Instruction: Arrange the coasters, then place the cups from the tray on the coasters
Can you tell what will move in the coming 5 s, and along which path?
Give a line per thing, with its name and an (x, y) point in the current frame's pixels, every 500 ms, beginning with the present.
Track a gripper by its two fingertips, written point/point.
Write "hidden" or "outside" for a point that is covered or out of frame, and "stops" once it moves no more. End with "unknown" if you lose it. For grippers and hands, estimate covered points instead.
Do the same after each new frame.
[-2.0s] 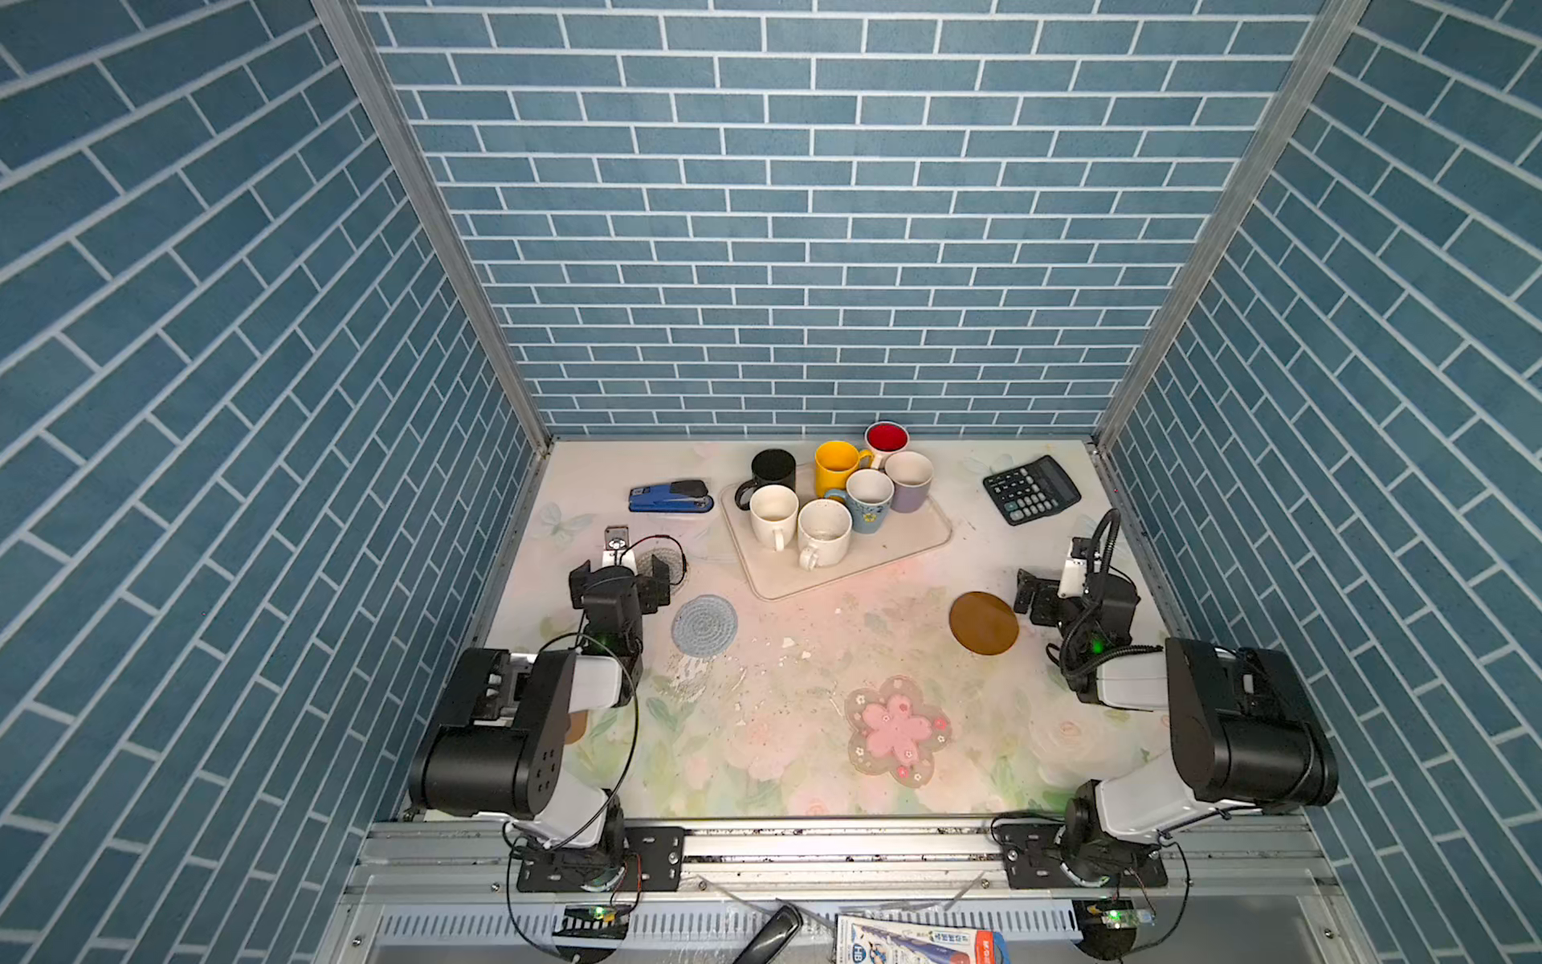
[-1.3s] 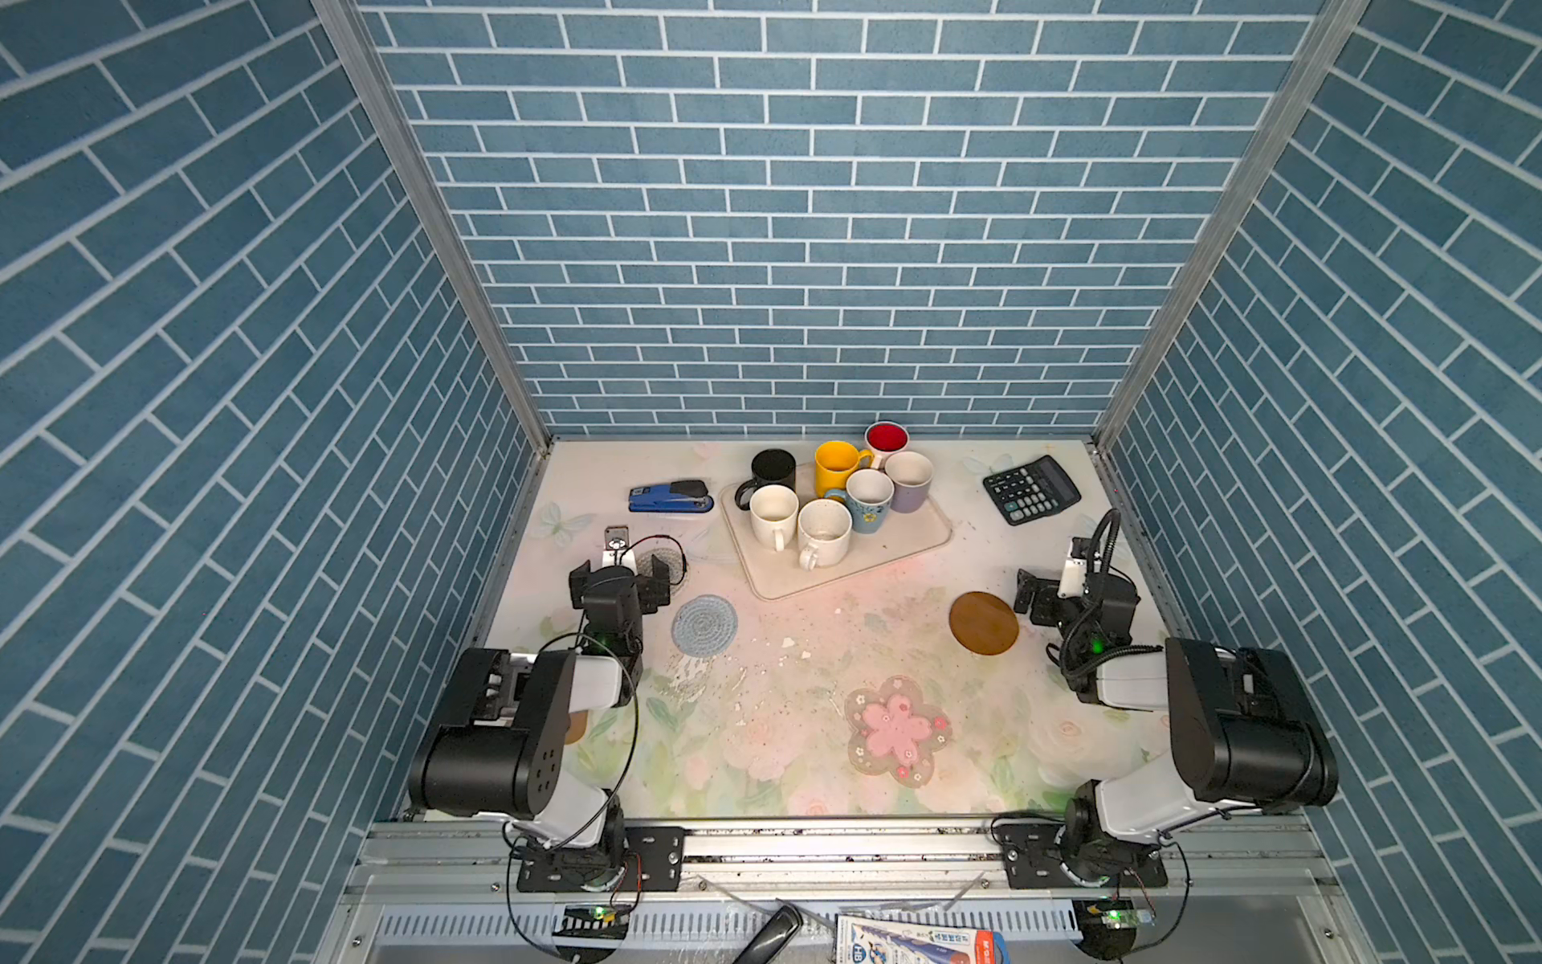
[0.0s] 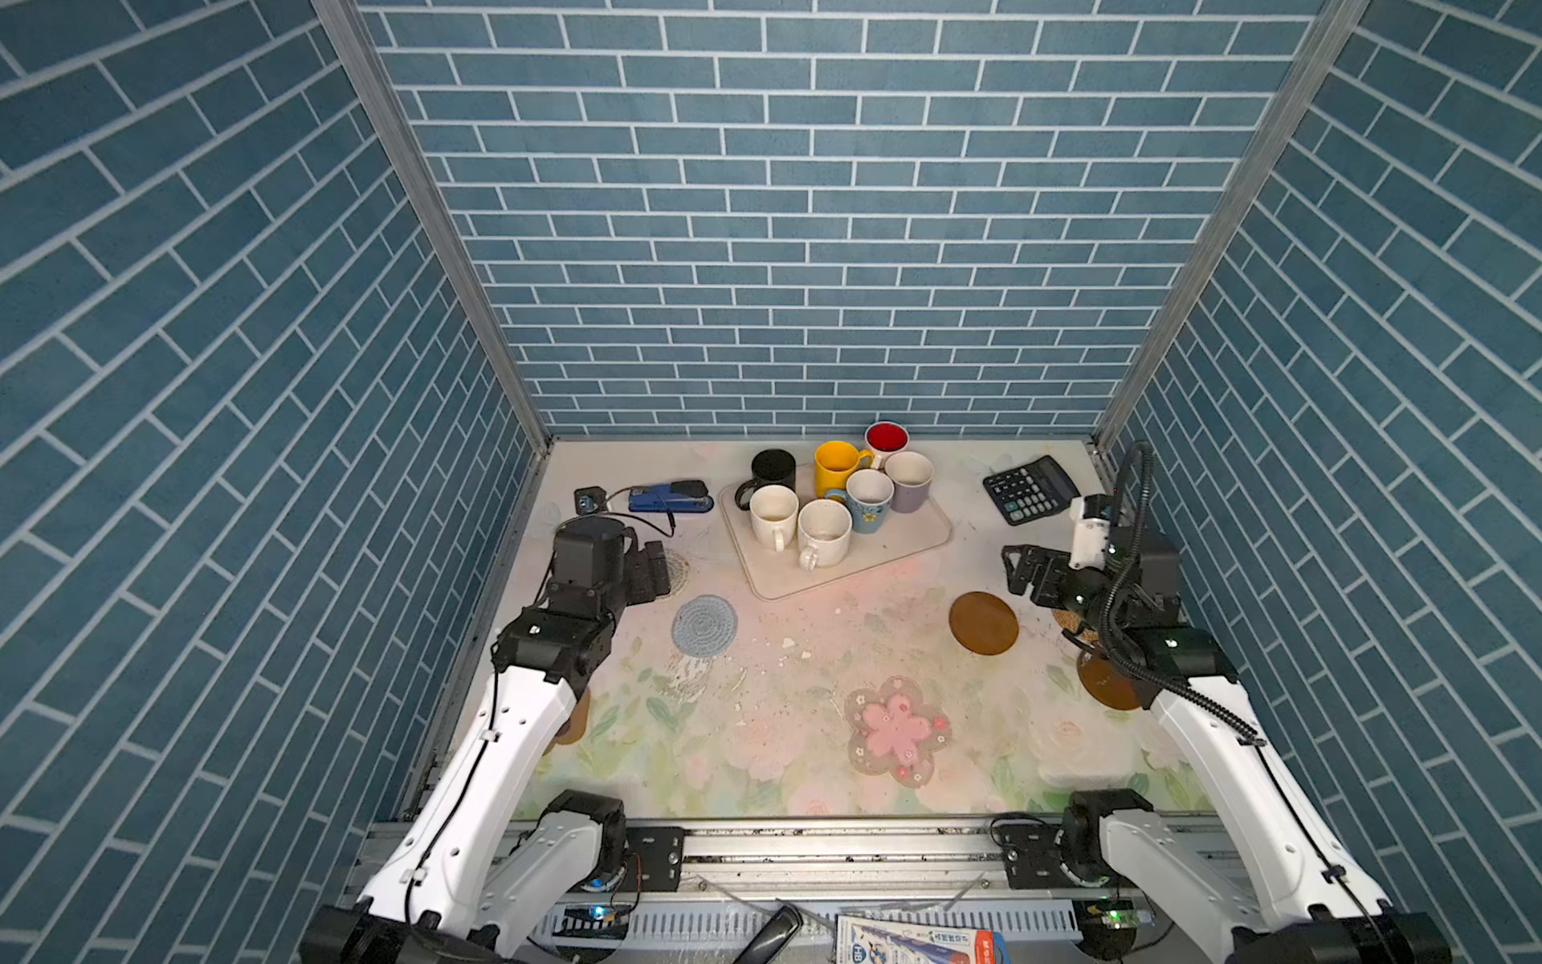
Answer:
brown paw-shaped coaster: (552, 716) hidden hidden (552, 716) (552, 716) (552, 716) hidden hidden hidden (559, 648) (559, 648)
robot's left gripper: (593, 559)/(656, 549) (573, 667)/(623, 635) (536, 729)/(580, 674) (539, 755)/(571, 697) (535, 753)/(568, 695) (538, 752)/(570, 700) (549, 705)/(585, 662) (568, 683)/(603, 639) (557, 628)/(597, 590) (541, 638)/(580, 605) (535, 649)/(574, 619)
robot's right gripper: (1005, 550)/(1059, 561) (922, 582)/(970, 580) (903, 584)/(948, 582) (897, 579)/(942, 576) (894, 580)/(938, 577) (893, 580)/(937, 577) (892, 581)/(936, 577) (892, 581)/(936, 578) (896, 574)/(940, 569) (882, 595)/(926, 587) (880, 595)/(924, 586)

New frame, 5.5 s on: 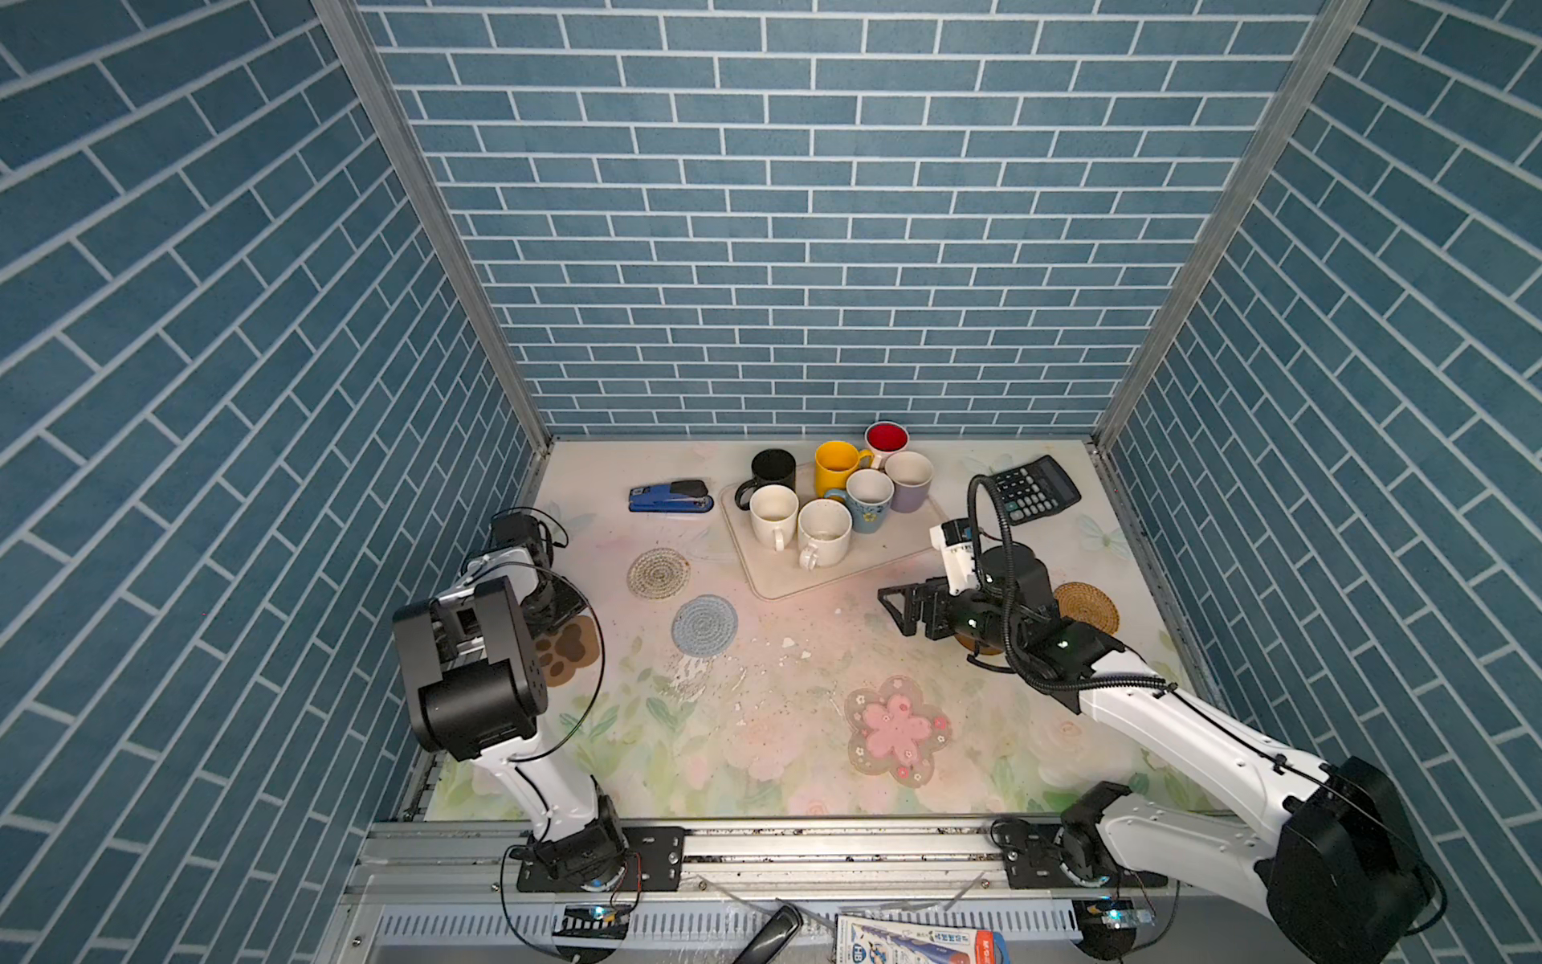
brown paw-shaped coaster: (559, 648) (557, 650) (560, 676) stops
beige patterned woven coaster: (658, 574) (658, 574) (658, 574) (658, 574) (658, 574) (658, 574) (658, 574) (659, 577) (663, 601) (665, 651) (662, 685)
blue-grey round coaster: (703, 624) (703, 624) (703, 624) (703, 624) (703, 624) (703, 624) (703, 624) (704, 625) (710, 631) (726, 649) (730, 653)
robot's left gripper: (530, 646)/(570, 615) (533, 645)/(572, 618) (549, 676)/(586, 647) (547, 674)/(587, 643) (586, 580)/(623, 563) (630, 560)/(643, 556) (654, 565)/(655, 565) (661, 572)/(662, 571) (666, 595)/(667, 595) (667, 637)/(668, 636) (654, 685)/(656, 684)

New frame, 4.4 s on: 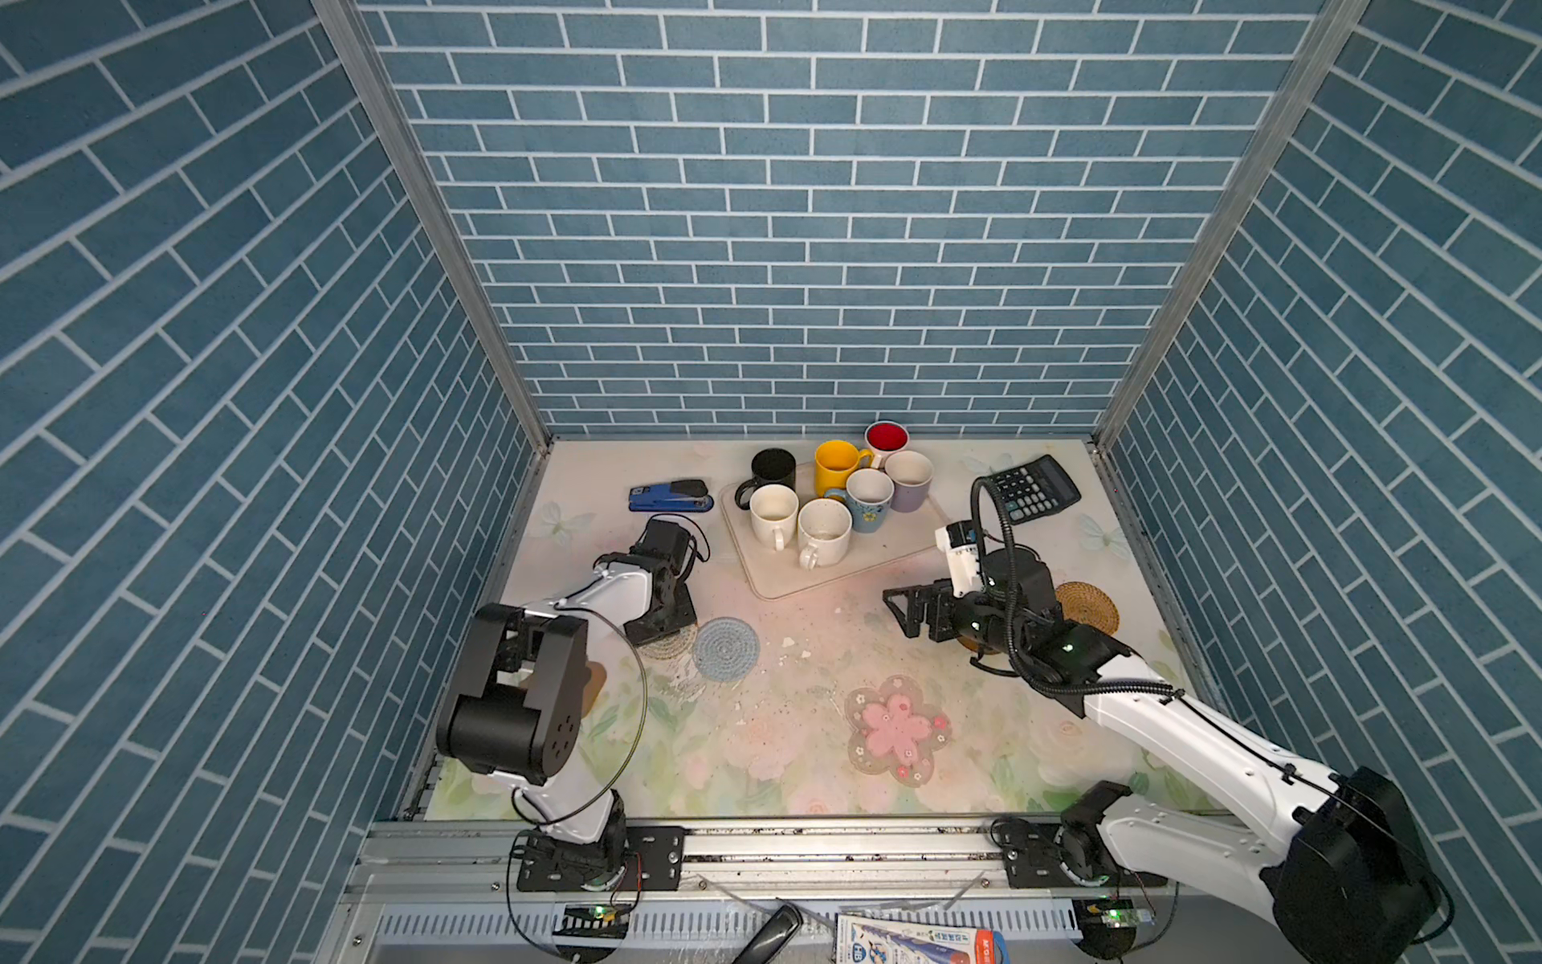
beige patterned woven coaster: (665, 643) (663, 680) (656, 688) (649, 691) stops
blue-grey round coaster: (725, 648) (729, 653) (730, 653) (730, 653) (730, 653) (730, 653) (730, 653) (730, 653) (730, 653) (729, 668) (724, 686)
robot's left gripper: (666, 630)/(667, 630) (661, 673)/(662, 672) (643, 702)/(644, 701) (630, 697)/(632, 696) (626, 691)/(633, 687) (642, 606)/(674, 596) (701, 618)/(741, 615) (722, 629)/(750, 628) (739, 640)/(744, 640) (740, 645)/(741, 645) (728, 673)/(730, 673)
robot's right gripper: (885, 596)/(932, 587) (882, 596)/(928, 587) (881, 597)/(927, 587) (881, 596)/(927, 586) (880, 597)/(926, 588) (889, 597)/(937, 589) (918, 620)/(968, 611) (919, 633)/(969, 623) (914, 630)/(963, 621) (904, 634)/(952, 625) (898, 636)/(946, 628)

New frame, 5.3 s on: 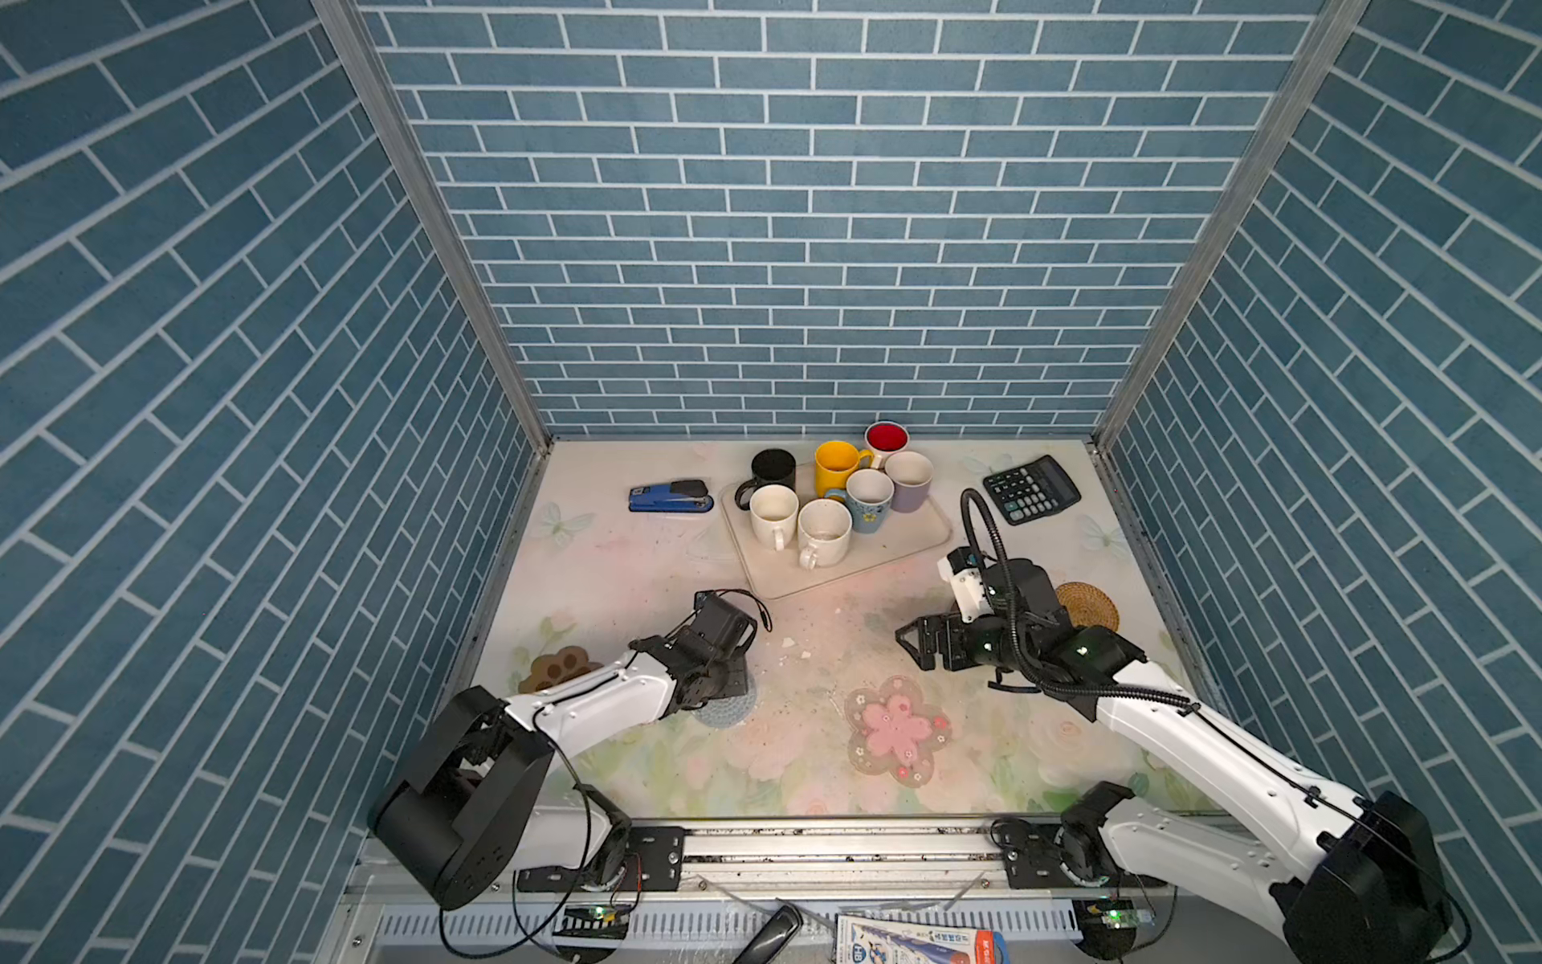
pink flower-shaped coaster: (896, 728) (896, 728) (896, 728) (896, 728) (896, 728) (894, 727) (879, 724) (862, 722) stops
robot's left gripper: (725, 676)/(727, 676) (715, 645)/(743, 643) (778, 644)/(803, 649) (857, 698)/(873, 706) (865, 696)/(883, 704) (829, 673)/(860, 683) (789, 677)/(822, 684) (759, 676)/(792, 681) (749, 684)/(781, 688) (754, 667)/(809, 676) (736, 653)/(798, 662)
robot's right gripper: (897, 636)/(945, 628) (911, 649)/(961, 647) (940, 689)/(986, 701) (931, 712)/(965, 726) (928, 718)/(959, 732) (917, 724)/(948, 739) (899, 719)/(930, 734) (866, 710)/(897, 722) (863, 701)/(895, 713) (887, 724)/(918, 735) (879, 727)/(910, 740)

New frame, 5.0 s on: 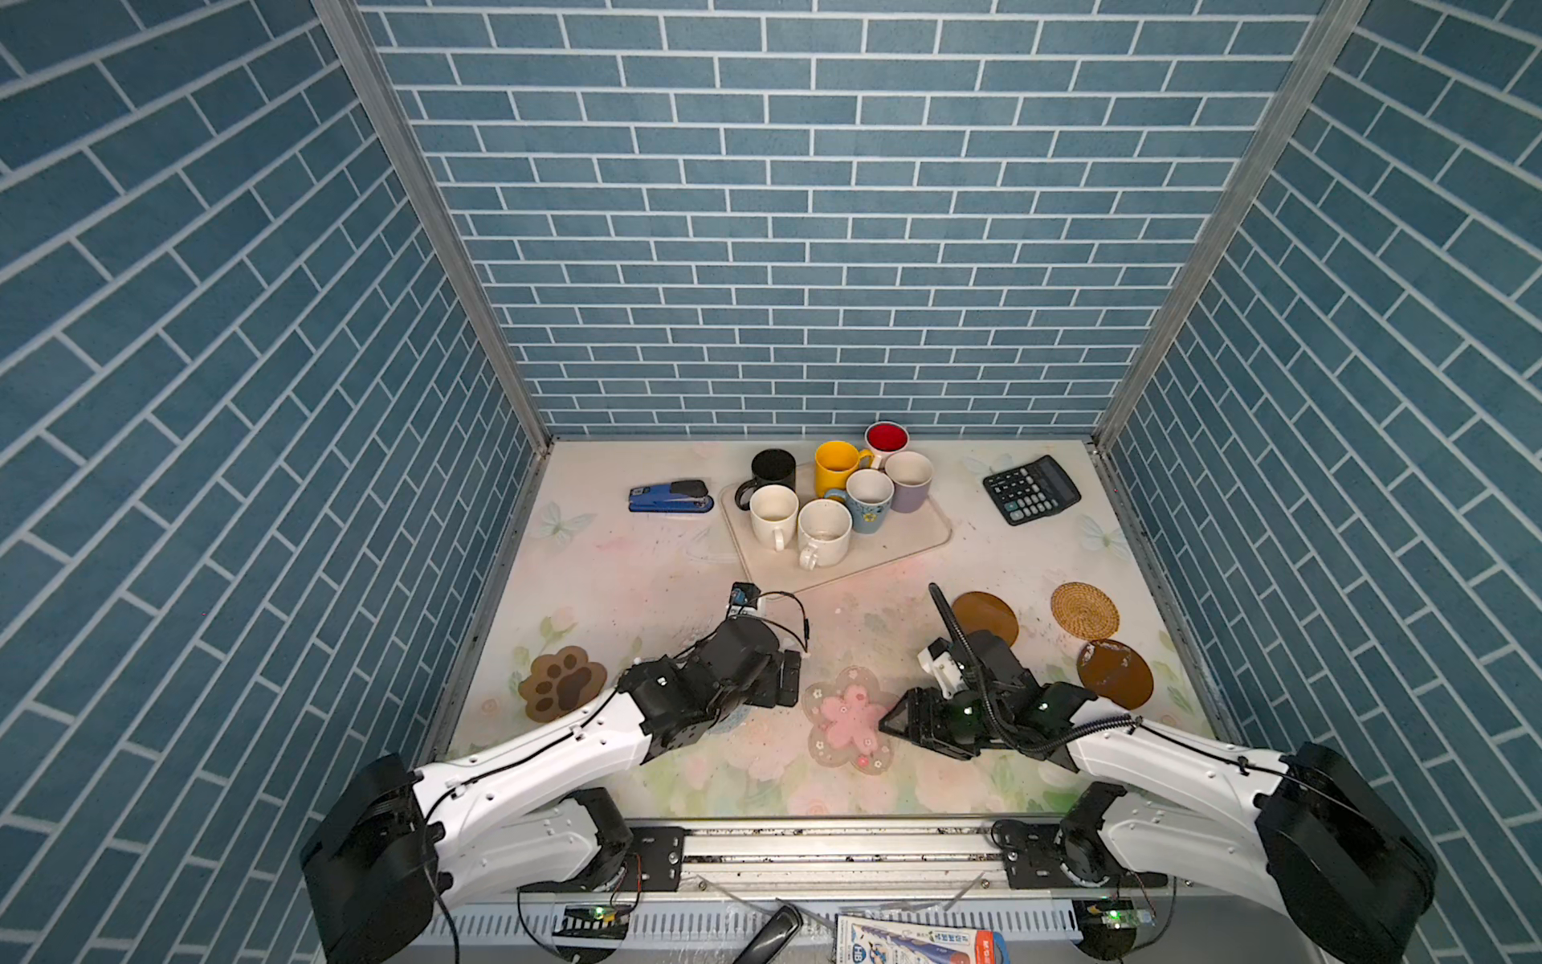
pink flower-shaped coaster: (851, 721) (846, 718) (824, 705) (816, 700) stops
robot's left gripper: (738, 654)/(799, 662) (724, 657)/(786, 665) (703, 668)/(765, 675) (693, 670)/(756, 676) (686, 671)/(750, 678) (685, 614)/(755, 617) (700, 613)/(770, 622) (710, 612)/(777, 623) (712, 636)/(777, 649) stops
robot's right gripper: (881, 727)/(911, 740) (861, 724)/(890, 738) (836, 709)/(862, 724) (822, 694)/(849, 710) (830, 690)/(859, 706) (873, 641)/(914, 646) (938, 612)/(984, 621) (970, 577)/(1016, 593) (976, 580)/(1021, 596) (975, 577)/(1026, 595) (975, 592)/(1024, 611)

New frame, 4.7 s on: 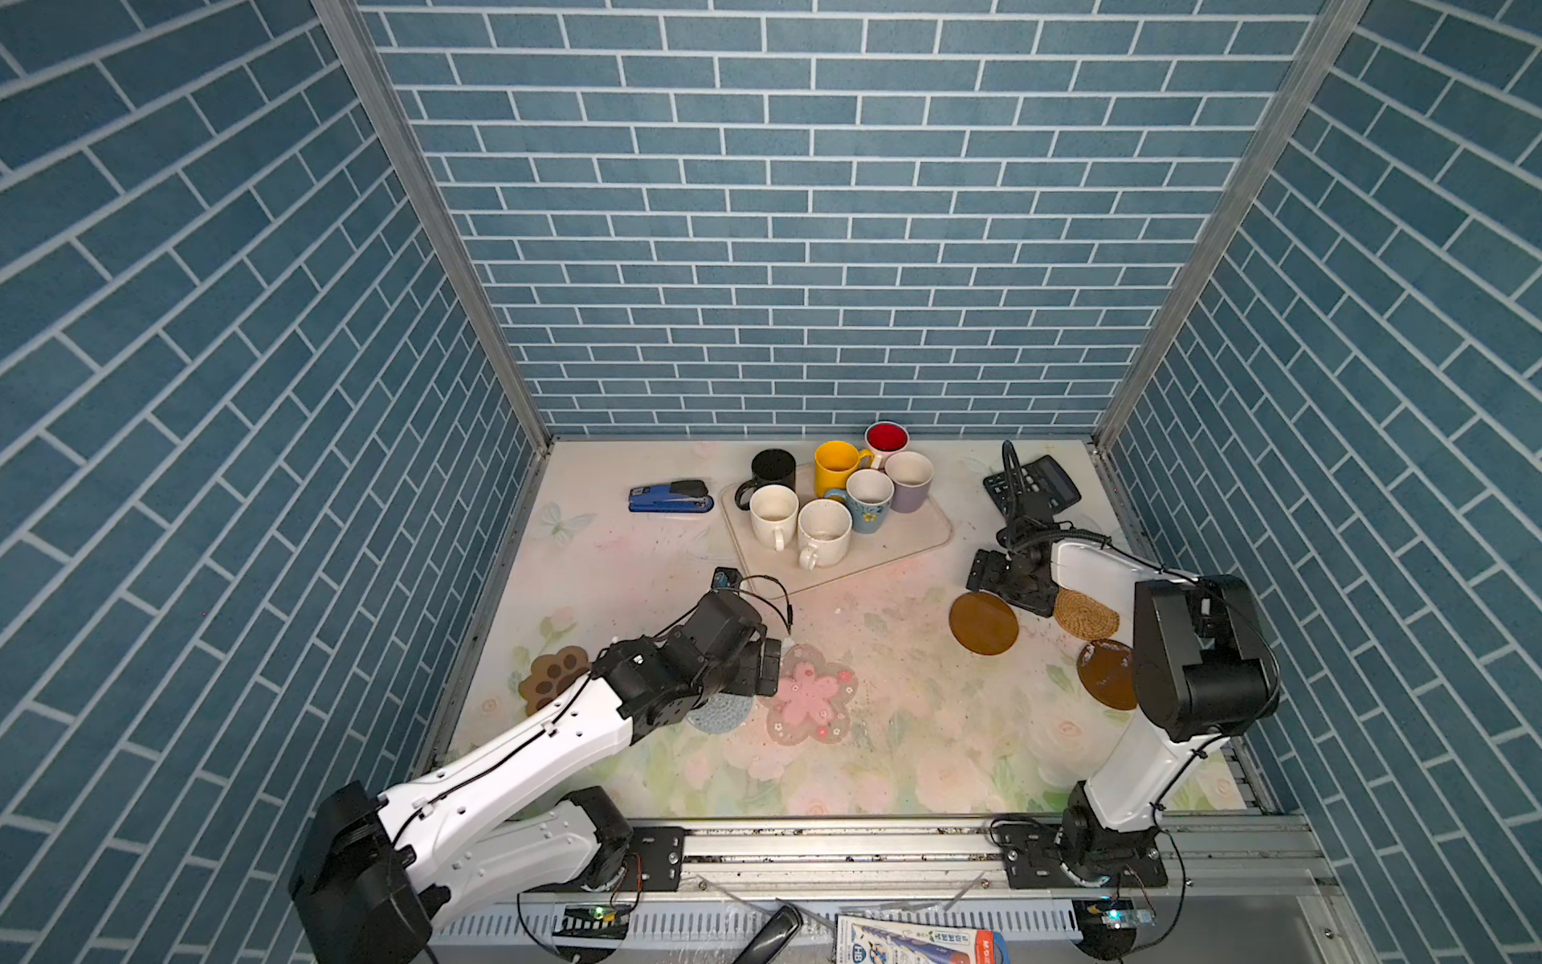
round brown wooden coaster: (983, 622) (988, 631) (963, 652) (937, 659) (913, 662) (904, 665) (903, 665) stops
robot's right gripper: (975, 584)/(1025, 603) (968, 600)/(1017, 618) (943, 622)/(993, 640) (920, 638)/(970, 653) (898, 658)/(949, 663) (893, 670)/(945, 669) (892, 628)/(945, 630) (887, 630)/(940, 632) (880, 643)/(933, 642) (874, 659)/(926, 656) (879, 642)/(933, 640)

